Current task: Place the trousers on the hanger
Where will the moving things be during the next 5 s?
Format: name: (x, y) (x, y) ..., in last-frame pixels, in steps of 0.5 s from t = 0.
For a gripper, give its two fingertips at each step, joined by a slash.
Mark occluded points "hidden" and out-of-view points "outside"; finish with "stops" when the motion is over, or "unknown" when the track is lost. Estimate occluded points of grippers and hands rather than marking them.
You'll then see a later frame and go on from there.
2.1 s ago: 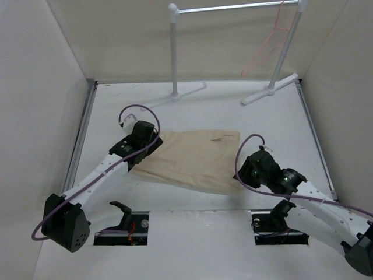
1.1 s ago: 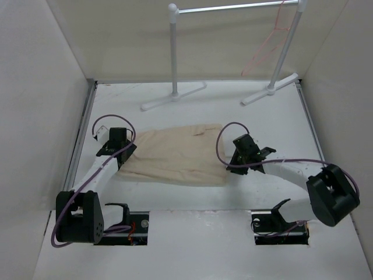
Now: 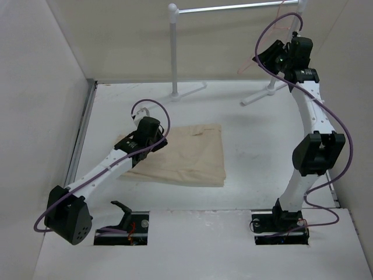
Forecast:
pink wire hanger: (269, 43) (270, 43) (269, 43) (270, 43) (273, 41) (261, 72) (247, 100) (233, 128) (234, 132) (237, 135) (228, 147)
robot's left gripper: (162, 142)/(166, 140) (164, 146)/(168, 144) (163, 145)/(167, 143) (163, 145)/(167, 143) (167, 137)/(173, 133) (187, 97)/(196, 93) (228, 108)/(240, 107) (231, 110)/(240, 110) (229, 109)/(239, 109) (233, 110)/(235, 110) (220, 124)/(222, 124)
robot's right gripper: (254, 58)/(259, 63) (253, 55)/(258, 60) (251, 52)/(254, 56) (251, 55)/(252, 55) (255, 49)/(255, 49) (242, 89)/(242, 89) (232, 134)/(232, 134) (230, 142)/(230, 142) (233, 145)/(233, 145) (235, 147)/(236, 147) (239, 147)/(241, 148)

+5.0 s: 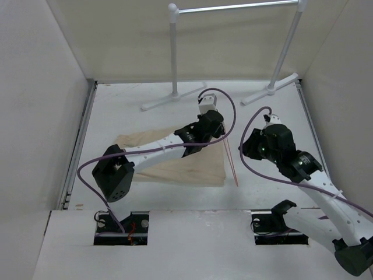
beige folded trousers: (174, 156) (174, 156) (174, 156) (174, 156) (176, 155) (181, 153) (186, 152) (192, 151) (193, 150) (197, 143) (213, 125)
pink wire hanger: (227, 148) (222, 157) (223, 159) (221, 155) (220, 153) (212, 154) (203, 155) (193, 157) (194, 151) (199, 140) (207, 120)
robot's left gripper: (220, 124)/(222, 124) (213, 138)/(214, 138) (213, 141)/(215, 140) (207, 139)/(209, 139) (206, 139)/(208, 139) (196, 143)/(197, 142) (175, 139)/(177, 139) (181, 136)/(183, 136) (189, 131)/(190, 131) (194, 115)/(195, 115) (196, 89)/(198, 89)
robot's right gripper: (239, 147)/(241, 148) (222, 151)/(225, 152) (218, 150)/(224, 153) (216, 148)/(223, 151) (220, 147)/(220, 147) (228, 139)/(228, 139) (236, 140)/(236, 140) (236, 141)/(237, 141) (225, 130)/(234, 134) (191, 152)/(199, 151) (191, 132)/(195, 131)

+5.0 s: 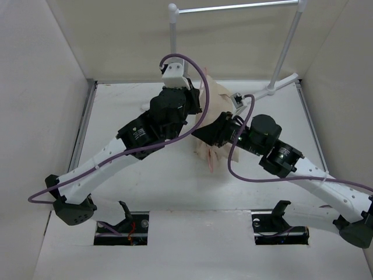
beige folded trousers: (214, 124) (203, 133) (198, 126) (218, 93) (241, 72) (253, 69) (253, 72) (251, 76) stops
pink wire hanger: (207, 118) (205, 124) (205, 107) (220, 74) (245, 50) (258, 42) stops
robot's left gripper: (196, 90)/(199, 90) (199, 94)/(202, 94) (192, 87)/(215, 87) (145, 80)/(171, 74) (122, 126)/(146, 117) (114, 136)/(135, 123) (118, 139)/(137, 125) (119, 141)/(138, 127) (122, 140)/(141, 127) (146, 146)/(167, 138) (162, 149)/(183, 144)
robot's right gripper: (192, 131)/(195, 131) (192, 133)/(192, 133) (196, 113)/(196, 113) (211, 74)/(211, 74) (237, 46)/(237, 46) (252, 37)/(252, 37) (250, 43)/(250, 43) (250, 43)/(252, 49) (257, 47)/(264, 60) (267, 121)/(280, 134) (271, 146)/(284, 160)

